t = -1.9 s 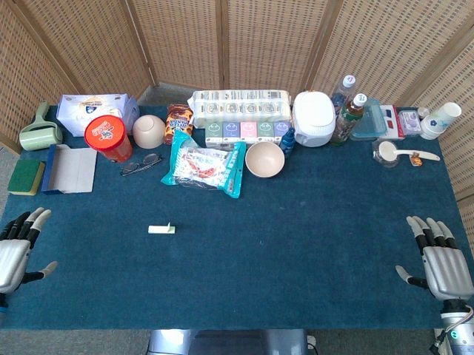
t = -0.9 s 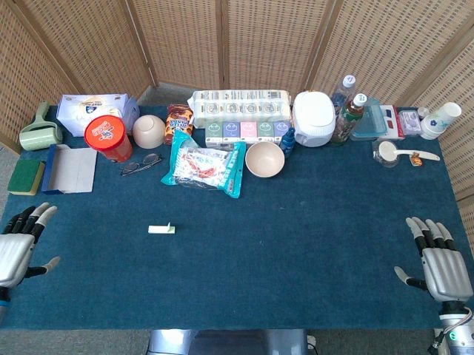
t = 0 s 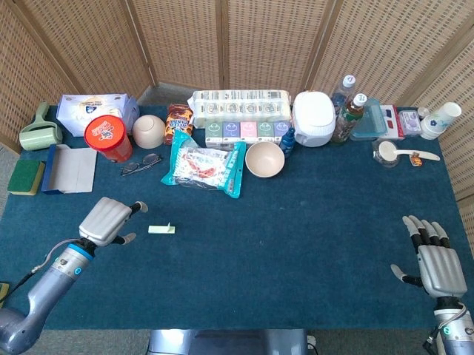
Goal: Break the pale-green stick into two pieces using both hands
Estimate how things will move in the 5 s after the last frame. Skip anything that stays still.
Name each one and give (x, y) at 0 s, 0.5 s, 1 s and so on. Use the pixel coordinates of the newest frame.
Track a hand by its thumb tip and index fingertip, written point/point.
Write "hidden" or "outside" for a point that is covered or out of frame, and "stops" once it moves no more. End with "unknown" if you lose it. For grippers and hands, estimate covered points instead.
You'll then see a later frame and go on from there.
pale-green sticky note pad: (161, 229) (161, 229) (161, 229) (161, 229) (161, 229) (161, 230) (160, 231) (160, 226) (159, 222) (177, 229) (195, 225)
pale-green paper strip: (161, 229) (161, 229) (161, 229) (161, 229) (161, 229) (161, 230) (160, 231) (160, 226) (159, 222) (177, 229) (195, 225)
left robot hand: (135, 235)/(147, 210) (141, 231)/(150, 216) (145, 232)/(151, 220) (150, 234)/(155, 222) (153, 234)/(157, 223) (153, 234)/(156, 225) (152, 235)/(154, 227) (152, 229)/(155, 221) (150, 224)/(154, 216) (167, 229)/(173, 221) (186, 223)/(191, 216)
right robot hand: (391, 266)/(404, 217) (392, 266)/(404, 217) (392, 267)/(406, 219) (395, 269)/(409, 222) (398, 271)/(413, 224) (400, 272)/(416, 225) (401, 273)/(417, 226) (399, 270)/(417, 223) (375, 260)/(390, 211) (341, 249)/(351, 197) (317, 240)/(326, 188)

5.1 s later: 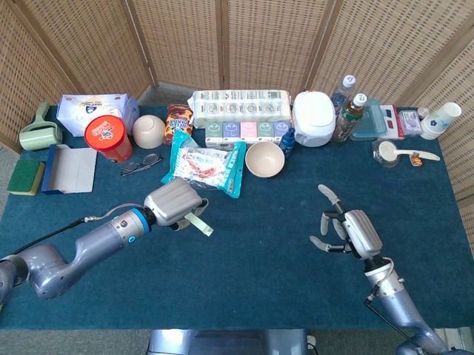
pale-green sticky note pad: (199, 224) (204, 226) (206, 227) (207, 224) (211, 226) (218, 228) (222, 230) (228, 231) (238, 230) (243, 227) (244, 227)
pale-green paper strip: (199, 224) (204, 226) (206, 227) (207, 224) (211, 226) (218, 228) (222, 230) (228, 231) (238, 230) (243, 227) (245, 227)
left robot hand: (190, 221)/(196, 214) (195, 223)/(200, 216) (196, 224)/(202, 218) (198, 221)/(203, 215) (203, 223)/(208, 217) (209, 225)/(215, 219) (213, 227)/(219, 220) (218, 228)/(224, 221) (228, 227)/(235, 220) (233, 224)/(240, 218) (235, 224)/(241, 217)
right robot hand: (310, 237)/(319, 186) (301, 236)/(307, 187) (299, 233)/(305, 186) (299, 234)/(300, 204) (289, 238)/(292, 225) (265, 244)/(267, 229) (250, 245)/(250, 231) (244, 242)/(243, 228) (247, 239)/(246, 225) stops

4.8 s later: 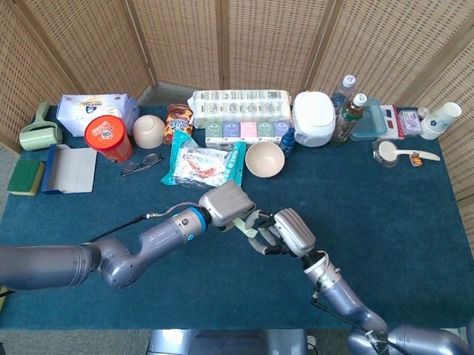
right robot hand: (249, 239)/(247, 227) (251, 235)/(248, 226) (254, 234)/(247, 222) (256, 234)/(247, 216) (252, 235)/(243, 218) (252, 235)/(245, 223) (253, 233)/(247, 225) (255, 231)/(251, 226) stops

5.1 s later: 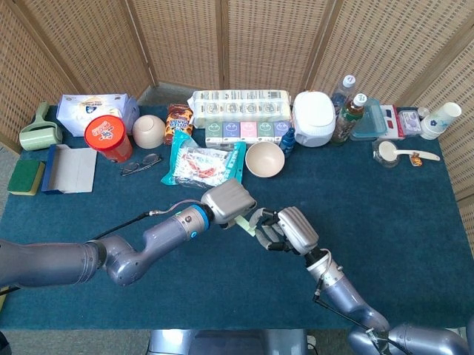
pale-green sticky note pad: (244, 225) (246, 225) (245, 224) (245, 223) (245, 223) (238, 219) (226, 218) (204, 216) (195, 215) (182, 212) (179, 212)
pale-green paper strip: (245, 225) (247, 225) (247, 225) (247, 225) (247, 225) (251, 225) (271, 229) (293, 225) (294, 231) stops
left robot hand: (236, 222)/(242, 215) (237, 222)/(244, 216) (237, 221)/(243, 214) (236, 220)/(243, 214) (236, 220)/(242, 214) (230, 219)/(235, 212) (217, 217)/(223, 209) (195, 215)/(199, 207) (186, 214)/(191, 207) (183, 217)/(195, 199) (147, 219)/(157, 193)
right robot hand: (256, 230)/(252, 226) (257, 230)/(255, 228) (258, 230)/(256, 228) (258, 230)/(256, 228) (259, 230)/(257, 228) (264, 229)/(262, 227) (273, 227)/(270, 224) (293, 224)/(286, 203) (306, 224)/(301, 189) (317, 221)/(313, 185) (333, 218)/(333, 181)

